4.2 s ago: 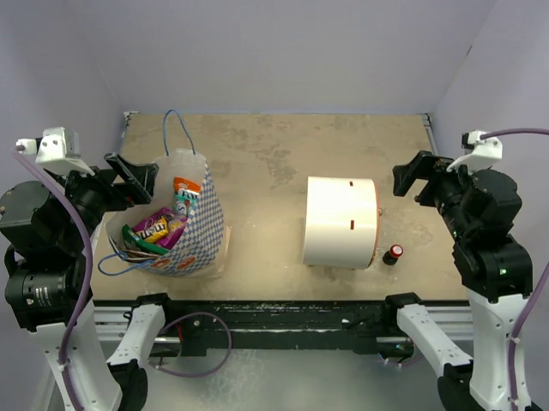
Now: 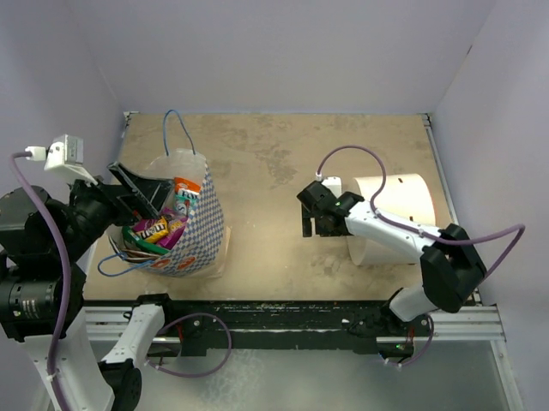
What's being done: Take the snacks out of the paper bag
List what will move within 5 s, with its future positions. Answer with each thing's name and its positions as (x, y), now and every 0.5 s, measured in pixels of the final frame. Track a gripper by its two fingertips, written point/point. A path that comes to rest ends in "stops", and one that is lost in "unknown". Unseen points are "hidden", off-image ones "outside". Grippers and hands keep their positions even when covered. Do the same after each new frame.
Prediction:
blue checkered paper bag: (172, 218) (172, 218) (172, 218) (172, 218) (172, 218) (197, 203) (234, 183) (250, 177) (250, 177) (248, 177) (221, 169)
brown snack packet: (136, 254) (136, 254) (136, 254) (136, 254) (136, 255) (155, 224) (186, 183) (203, 170) (203, 170) (202, 166) (184, 141)
green chip packet: (143, 241) (143, 241) (143, 241) (143, 241) (144, 242) (166, 213) (201, 176) (220, 168) (220, 168) (219, 166) (199, 151)
robot's left gripper: (143, 184)/(173, 179) (138, 190)/(170, 189) (128, 193)/(163, 188) (109, 194)/(147, 186) (108, 200)/(147, 193) (123, 193)/(159, 186) (142, 198)/(173, 184) (166, 188)/(181, 175) (166, 171)/(177, 161) (180, 156)/(180, 156) (144, 111)/(144, 111)
robot's right gripper: (313, 232)/(343, 230) (254, 165)/(284, 160) (197, 137)/(221, 130) (179, 132)/(192, 128) (177, 123)/(178, 122) (237, 117)/(237, 117) (303, 113)/(303, 113) (308, 116)/(308, 116) (307, 118)/(307, 118) (303, 120)/(304, 120) (277, 125)/(277, 125)

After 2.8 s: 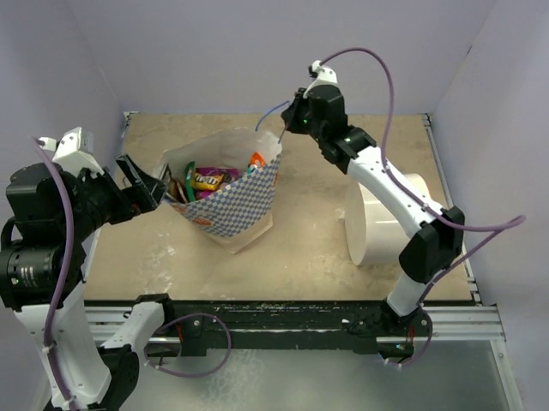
blue checkered paper bag: (224, 187) (250, 177) (250, 177) (250, 177) (238, 174) (190, 161) (193, 177) (199, 179) (205, 180) (208, 183) (210, 186)
brown snack packet: (176, 190) (203, 170) (203, 170) (203, 170) (195, 149) (164, 127) (177, 142) (177, 150) (179, 152) (185, 153) (188, 152)
green chip packet: (190, 181) (219, 169) (220, 168) (220, 168) (212, 155) (174, 144) (181, 166) (183, 170) (185, 171) (186, 174) (187, 178)
red Doritos packet: hidden hidden hidden hidden hidden hidden (160, 174) (162, 178) (164, 180) (168, 182) (171, 184)
robot's left gripper: (134, 193)/(167, 183) (164, 195)/(184, 180) (166, 173)/(177, 163) (178, 163)/(185, 157) (156, 130)/(156, 130) (134, 96)/(134, 96) (158, 122)/(158, 122) (167, 125)/(167, 125) (174, 132)/(174, 132) (177, 134)/(177, 134) (179, 136)/(179, 136)
robot's right gripper: (285, 113)/(285, 113) (310, 113)/(310, 113) (308, 118)/(308, 118) (304, 119)/(304, 119) (297, 124)/(297, 124) (222, 162)/(223, 162) (221, 217)/(222, 216) (250, 196)/(270, 178) (247, 181)/(259, 148) (207, 173)/(207, 147) (194, 155)/(194, 133)

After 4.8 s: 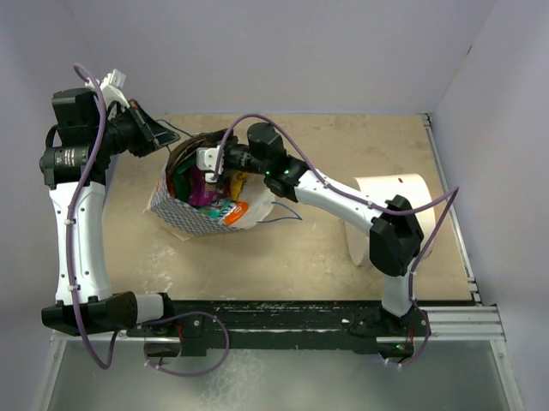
blue checkered paper bag: (210, 185) (210, 188) (209, 190) (206, 190) (195, 199) (187, 205) (180, 214) (179, 214) (179, 215) (177, 219) (177, 221)
brown snack packet: (189, 152) (187, 154) (185, 156) (180, 158) (207, 141) (254, 152) (302, 209) (290, 228) (286, 196) (289, 182) (292, 176)
green chip packet: (187, 177) (186, 181) (186, 182) (191, 176) (166, 186) (152, 197) (143, 207) (142, 208) (142, 209) (138, 214) (136, 216)
red Doritos packet: (171, 184) hidden hidden hidden (146, 196) (143, 202) (134, 214) (134, 215) (133, 216) (131, 220) (130, 223)
robot's left gripper: (178, 135)/(178, 135) (180, 135)/(180, 135) (178, 141)/(178, 141) (153, 145)/(153, 145) (131, 173)/(131, 173) (117, 191)/(117, 191) (103, 205)/(103, 205) (103, 205)/(103, 205) (101, 202)/(101, 202) (103, 209)/(103, 209) (104, 208)/(104, 208)
robot's right gripper: (199, 161)/(200, 136) (191, 159)/(191, 143) (188, 148)/(188, 148) (190, 137)/(190, 137) (197, 96)/(197, 96) (264, 70)/(264, 70) (295, 155)/(295, 155) (305, 198)/(305, 198) (306, 178)/(306, 178) (305, 155)/(305, 155) (302, 150)/(315, 143)

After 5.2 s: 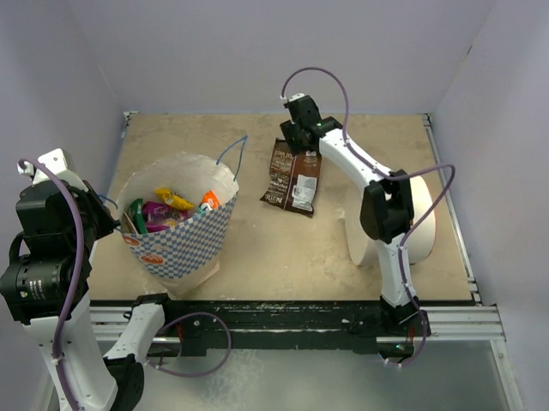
blue checkered paper bag: (177, 221) (177, 221) (175, 223) (177, 218) (175, 214) (182, 216) (188, 218) (189, 220) (190, 224) stops
green chip packet: (136, 216) (135, 218) (135, 219) (148, 204) (159, 191) (166, 192) (170, 193) (172, 194) (173, 200) (171, 205) (170, 207)
red Doritos packet: (130, 223) (128, 225) (127, 226) (137, 206) (144, 189) (153, 189) (160, 189) (162, 190) (164, 194) stops
robot's left gripper: (107, 207)/(107, 207) (113, 211)/(113, 211) (114, 207)/(114, 207) (105, 174)/(105, 174) (116, 148)/(116, 148) (150, 157)/(150, 157) (152, 160)/(152, 160) (156, 166)/(156, 166) (157, 173)/(157, 173) stops
robot's right gripper: (297, 148)/(316, 139) (248, 140)/(275, 140) (227, 158)/(236, 161) (233, 180)/(233, 180) (205, 219)/(205, 219) (230, 245)/(239, 239) (247, 210)/(269, 178) (202, 221)/(199, 197) (183, 210)/(180, 192) (183, 200)/(182, 190) (178, 199)/(178, 194)

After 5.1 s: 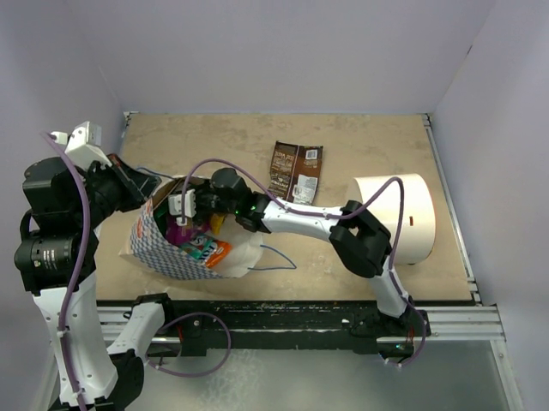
green chip packet: (170, 207) (172, 214) (193, 210) (240, 192) (276, 179) (275, 180) (284, 182) (293, 178) (294, 172) stops
red Doritos packet: (163, 199) (163, 204) (164, 213) (165, 221) stops
robot's left gripper: (159, 177)/(159, 177) (147, 181)/(147, 181) stops
robot's right gripper: (177, 194)/(177, 194) (182, 182)/(182, 182) (191, 168)/(191, 168) (241, 130)/(241, 130) (289, 132)/(289, 132) (291, 156)/(291, 156) (298, 157)/(298, 157) (307, 149)/(307, 149) (301, 140)/(301, 140) (305, 142)/(305, 142) (301, 146)/(310, 140)

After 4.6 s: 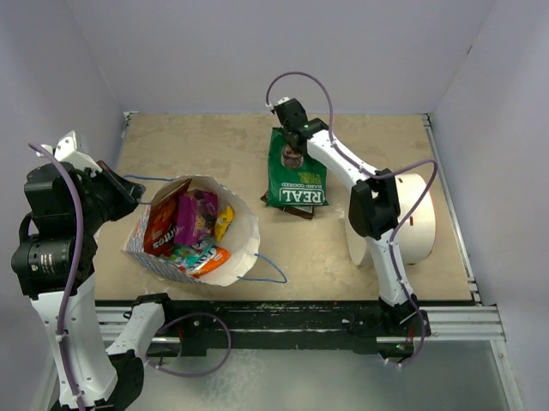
red Doritos packet: (164, 221) (165, 221) (169, 220) (171, 220) (173, 218) (174, 218) (174, 218) (175, 219) (181, 219) (202, 213) (239, 200)
robot's left gripper: (143, 186)/(143, 186) (147, 185)/(147, 185) (153, 178)/(153, 178) (158, 176)/(158, 176) (161, 175)/(161, 175) (162, 176)/(162, 176) (162, 180)/(162, 180) (158, 183)/(158, 183) (153, 186)/(153, 186) (152, 190)/(152, 190) (153, 191)/(153, 191)
robot's right gripper: (305, 143)/(305, 143) (299, 147)/(312, 138) (293, 132)/(322, 118) (234, 215)/(241, 175) (202, 233)/(191, 207) (182, 221)/(173, 197) (172, 210)/(167, 199) (176, 201)/(176, 201) (182, 193)/(182, 193) (204, 180)/(204, 180) (255, 160)/(255, 160)

